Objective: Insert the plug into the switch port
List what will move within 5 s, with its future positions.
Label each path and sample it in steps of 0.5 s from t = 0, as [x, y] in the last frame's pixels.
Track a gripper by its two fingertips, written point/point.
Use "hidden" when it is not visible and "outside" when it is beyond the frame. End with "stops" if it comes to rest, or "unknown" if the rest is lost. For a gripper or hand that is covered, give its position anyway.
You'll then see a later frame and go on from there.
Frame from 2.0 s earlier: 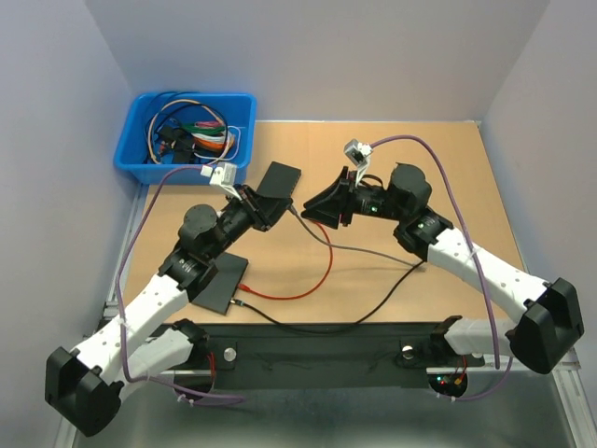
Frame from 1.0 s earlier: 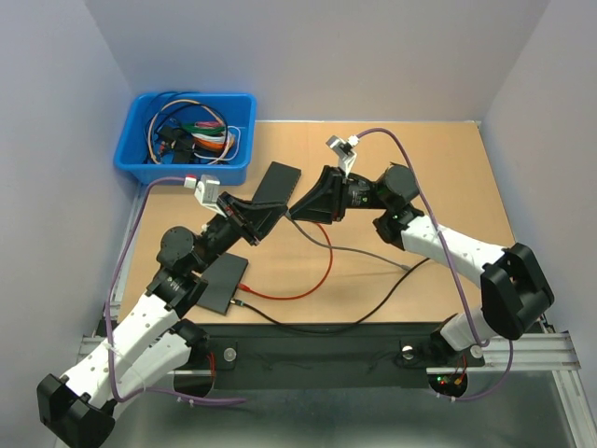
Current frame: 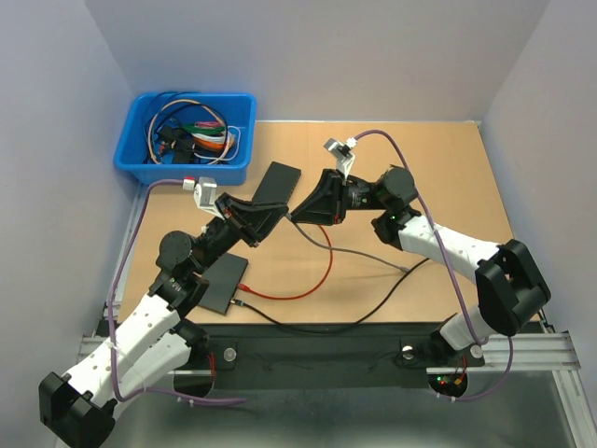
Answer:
grey ethernet cable: [341, 249] [341, 250] [342, 249] [353, 255] [385, 254] [405, 257] [405, 259] [403, 262] [395, 267] [377, 272] [367, 270]
black network switch: [277, 187] [277, 187] [277, 187] [277, 187] [277, 187] [277, 187] [277, 187] [276, 193] [272, 220] [270, 226] [267, 233]
robot's left gripper: [285, 203]/[286, 204] [285, 202]/[286, 204] [286, 203]/[287, 204] [283, 204]/[292, 212] [267, 205]/[285, 203] [266, 177]/[283, 172] [274, 157]/[290, 153] [269, 170]/[283, 168] [268, 192]/[282, 191] [262, 204]/[278, 201] [259, 211]/[275, 209]
robot's right gripper: [290, 217]/[289, 215] [291, 217]/[290, 215] [290, 219]/[289, 218] [296, 221]/[296, 220] [329, 194]/[331, 194] [342, 208]/[344, 208] [342, 211]/[344, 211] [341, 212]/[343, 212] [331, 229]/[332, 228] [311, 240]/[312, 239] [301, 247]/[303, 246]

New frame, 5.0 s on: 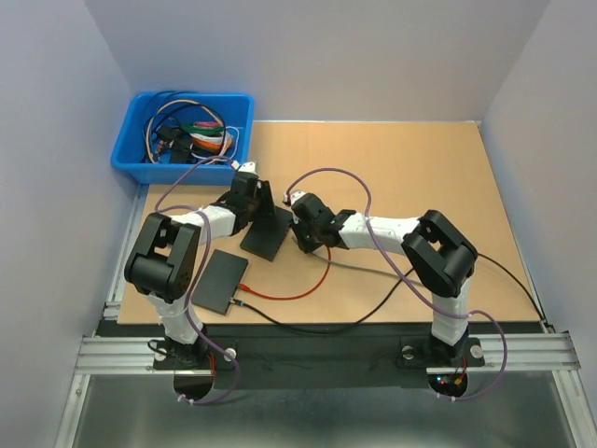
grey ethernet cable: [368, 270] [362, 270] [359, 270] [354, 270] [352, 269] [351, 269] [351, 268] [352, 268] [351, 268] [352, 270] [354, 272]
robot's left gripper: [259, 211]/[275, 208] [249, 211]/[266, 207] [251, 220]/[267, 216] [253, 222]/[268, 218] [253, 221]/[268, 218] [253, 221]/[268, 217] [254, 221]/[268, 217] [254, 221]/[268, 217] [254, 221]/[269, 218] stops

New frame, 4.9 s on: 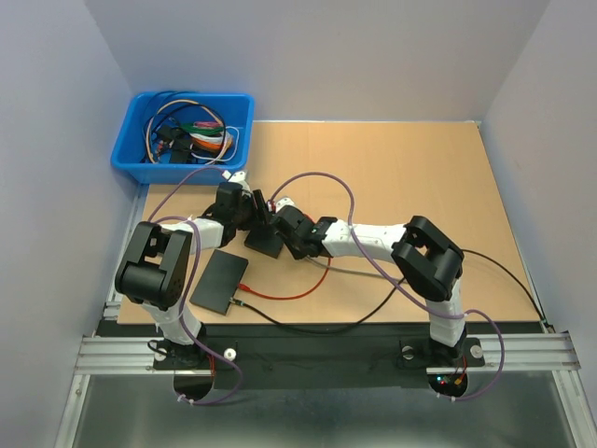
grey ethernet cable: [354, 273] [353, 270] [353, 270] [353, 269] [363, 265] [369, 262] [375, 255] [381, 248] [381, 247] [382, 244] [389, 246]
black network switch: [268, 231] [268, 231] [268, 231] [269, 228] [274, 226] [277, 223] [281, 217] [285, 209] [284, 207] [297, 217] [300, 220]
robot's left gripper: [258, 219]/[272, 216] [258, 219]/[272, 216] [258, 219]/[272, 216] [262, 216]/[275, 215] [265, 215]/[278, 215] [267, 214]/[279, 214] [272, 206]/[284, 207] [276, 198]/[288, 202] [274, 197]/[287, 200] [290, 204]/[301, 208] [282, 210]/[294, 213]
robot's right gripper: [298, 248]/[300, 247] [296, 244]/[298, 243] [296, 245]/[298, 244] [294, 247]/[296, 246] [304, 240]/[305, 238] [306, 236]/[307, 235] [310, 228]/[311, 226] [310, 221]/[312, 220] [309, 219]/[310, 218] [298, 213]/[300, 211] [320, 217]/[322, 215]

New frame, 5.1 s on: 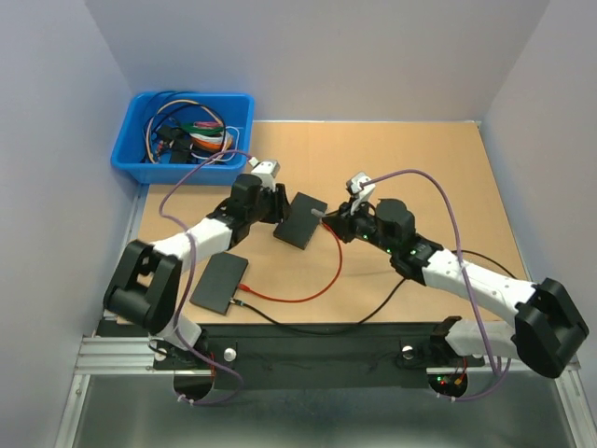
grey ethernet cable: [390, 246] [385, 256] stops
robot's left gripper: [281, 208]/[293, 209] [288, 227]/[298, 226] [301, 227]/[308, 223] [306, 228]/[311, 224] [309, 226]/[311, 224] stops
robot's right gripper: [322, 218]/[323, 217] [320, 235]/[321, 234] [314, 243]/[316, 241] [315, 237]/[316, 236] [314, 236]/[315, 235] [311, 240]/[319, 232] [308, 232]/[314, 226] stops

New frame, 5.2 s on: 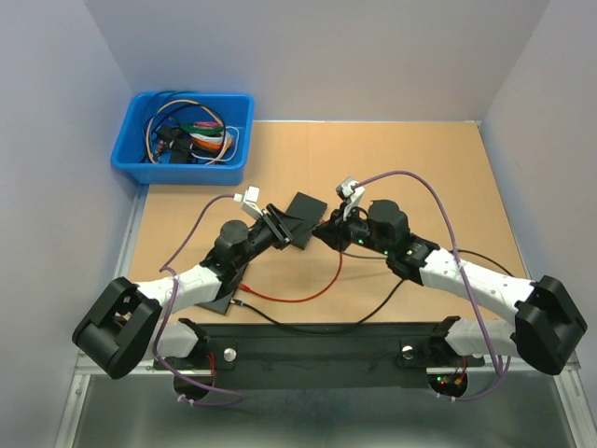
grey ethernet cable: [382, 258] [394, 266] [394, 281] [386, 276] stops
robot's left gripper: [309, 224]/[314, 221] [268, 215]/[276, 211] [271, 213]/[281, 209] [277, 214]/[286, 211] stops
robot's right gripper: [311, 233]/[313, 231] [324, 244]/[326, 243] [322, 248]/[325, 246] [317, 241]/[319, 240] [316, 241]/[318, 240] [314, 239]/[316, 238] [311, 239]/[313, 238] [317, 242]/[320, 241] [313, 241]/[316, 240] [311, 241]/[313, 240] [308, 242]/[310, 241]

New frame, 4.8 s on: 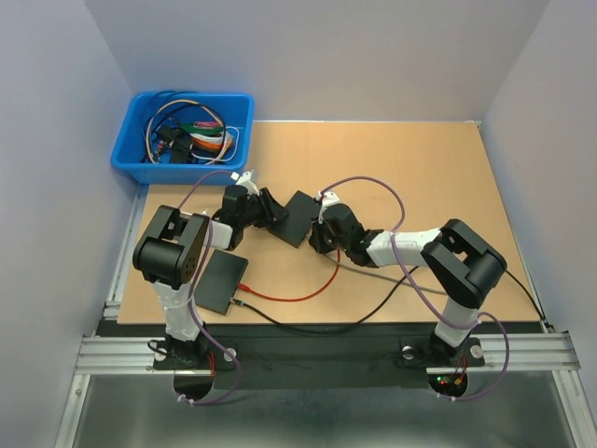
robot's left gripper: [279, 213]/[288, 211] [280, 213]/[288, 210] [280, 212]/[288, 210] [280, 212]/[288, 209] [280, 212]/[288, 210] [280, 212]/[289, 210] [284, 208]/[293, 206] [284, 207]/[293, 206] [284, 206]/[293, 204] stops
robot's right gripper: [309, 242]/[311, 241] [306, 242]/[308, 241] [309, 239]/[311, 238] [311, 235]/[313, 234] [315, 231]/[317, 230] [315, 237]/[317, 236] [314, 236]/[316, 235] [316, 231]/[318, 230] [309, 235]/[311, 234] stops

